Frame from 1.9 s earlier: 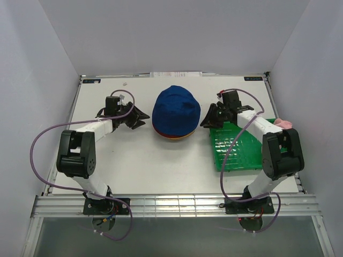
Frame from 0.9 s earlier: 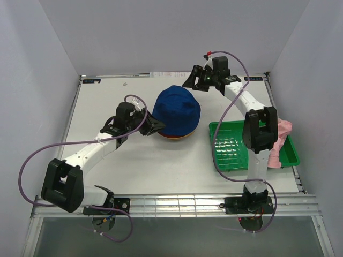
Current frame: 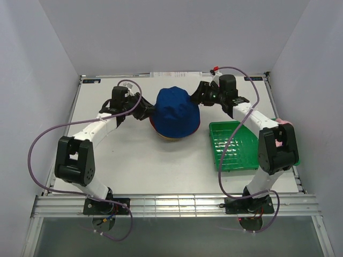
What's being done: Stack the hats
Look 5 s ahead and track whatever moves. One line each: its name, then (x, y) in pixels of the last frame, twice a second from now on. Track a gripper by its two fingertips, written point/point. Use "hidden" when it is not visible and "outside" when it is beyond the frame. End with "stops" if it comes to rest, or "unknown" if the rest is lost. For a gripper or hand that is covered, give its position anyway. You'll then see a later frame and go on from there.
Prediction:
robot's left gripper: (154, 113)/(158, 109) (144, 109)/(148, 104) (144, 120)/(148, 115) (146, 122)/(150, 116) (147, 121)/(150, 116) (148, 121)/(149, 119) (148, 120)/(148, 120) (147, 121)/(147, 121) (147, 121)/(147, 121) (144, 121)/(147, 117) (140, 106)/(144, 101)
robot's right gripper: (188, 100)/(195, 100) (187, 104)/(195, 106) (188, 105)/(195, 107) (189, 106)/(196, 109) (191, 108)/(193, 110) (193, 110)/(193, 110) (193, 111)/(193, 111) (194, 114)/(194, 114) (194, 113)/(194, 113) (194, 110)/(198, 112) (204, 105)/(211, 108)

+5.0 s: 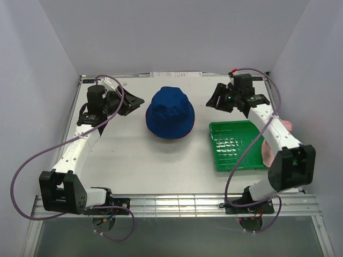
pink bucket hat: (278, 142) (278, 142) (276, 143) (266, 140) (242, 92) (203, 74) (190, 75) (186, 78) (187, 83) (188, 87) (177, 89)
robot's left gripper: (140, 105)/(144, 101) (142, 101)/(146, 97) (144, 104)/(147, 100) (145, 106)/(148, 102) (145, 104)/(148, 99) (164, 95)/(166, 87) (171, 83)/(171, 75) (172, 79)/(172, 74) (176, 80)/(176, 80) (177, 84)/(177, 84) (163, 84)/(163, 84)
robot's right gripper: (207, 105)/(215, 107) (252, 126)/(270, 132) (266, 130)/(284, 138) (265, 134)/(265, 134) (244, 79)/(244, 79) (205, 61)/(205, 61) (192, 60)/(192, 60) (189, 62)/(189, 62) (191, 71)/(191, 71) (192, 76)/(192, 76) (181, 83)/(182, 83)

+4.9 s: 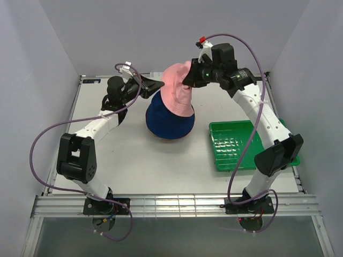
pink bucket hat: (178, 89) (173, 94) (170, 97) (169, 100) (169, 102) (169, 103) (169, 105) (169, 105) (169, 106) (169, 108) (170, 110)
robot's left gripper: (164, 83)/(164, 83) (155, 85)/(155, 85) (150, 96)/(150, 96) (148, 102)/(148, 102) (147, 105)/(147, 105) (147, 108)/(147, 108) (147, 111)/(147, 111) (147, 113)/(147, 113) (146, 114)/(146, 114) (145, 117)/(145, 117) (145, 119)/(145, 119)
robot's right gripper: (183, 82)/(183, 82) (174, 86)/(181, 85) (171, 86)/(181, 84) (180, 83)/(193, 84) (190, 98)/(199, 104) (188, 100)/(195, 106) (188, 100)/(193, 106) (191, 103)/(193, 105) (192, 105)/(192, 105) (193, 109)/(193, 109) (194, 113)/(194, 113)

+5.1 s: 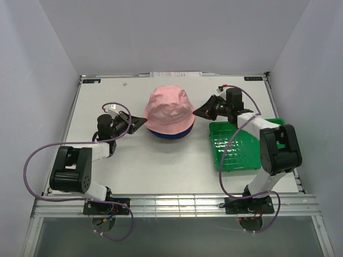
blue bucket hat: (170, 114) (170, 114) (170, 114) (171, 114) (168, 115) (163, 117) (160, 117) (159, 117) (159, 115) (158, 113) (157, 111)
pink bucket hat: (170, 110) (170, 111) (170, 111) (171, 110) (167, 111) (161, 113) (158, 113) (156, 113) (156, 112) (156, 110) (155, 108)
red bucket hat: (170, 116) (170, 116) (170, 116) (171, 115) (168, 117) (163, 118) (161, 119) (160, 118) (160, 117) (159, 115) (157, 113)
yellow bucket hat: (170, 117) (170, 117) (170, 117) (171, 117) (169, 118) (165, 119) (162, 120) (162, 119) (162, 119) (161, 117) (159, 115)
robot's left gripper: (146, 119)/(146, 119) (146, 120)/(146, 120) (147, 120)/(147, 119) (142, 122)/(144, 117) (144, 124)/(146, 120) (146, 132)/(148, 126) (144, 137)/(147, 130) (144, 132)/(145, 130) (143, 129)/(143, 129) (139, 125)/(139, 125) (135, 118)/(135, 118)
robot's right gripper: (194, 113)/(194, 113) (194, 114)/(194, 114) (194, 114)/(194, 114) (196, 116)/(196, 116) (189, 121)/(189, 121) (180, 126)/(180, 126) (175, 128)/(175, 128) (173, 129)/(173, 129) (173, 130)/(173, 131) (178, 122)/(182, 124) (180, 96)/(184, 99)

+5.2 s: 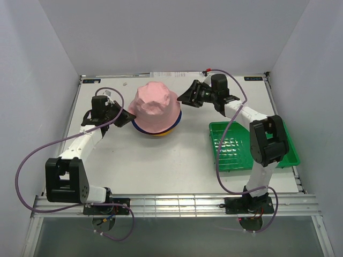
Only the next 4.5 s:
robot's left gripper: (134, 116)/(134, 116) (135, 116)/(135, 116) (135, 116)/(135, 116) (135, 117)/(135, 117) (135, 118)/(135, 118) (136, 119)/(136, 119) (135, 119)/(135, 119) (129, 126)/(133, 122) (126, 122)/(130, 118) (120, 106)/(127, 101)
robot's right gripper: (178, 99)/(182, 102) (175, 96)/(179, 100) (176, 100)/(176, 100) (177, 104)/(177, 104) (177, 104)/(177, 104) (177, 105)/(177, 105) (177, 105)/(177, 105) (181, 106)/(182, 107) (181, 105)/(184, 107) (196, 89)/(203, 91)

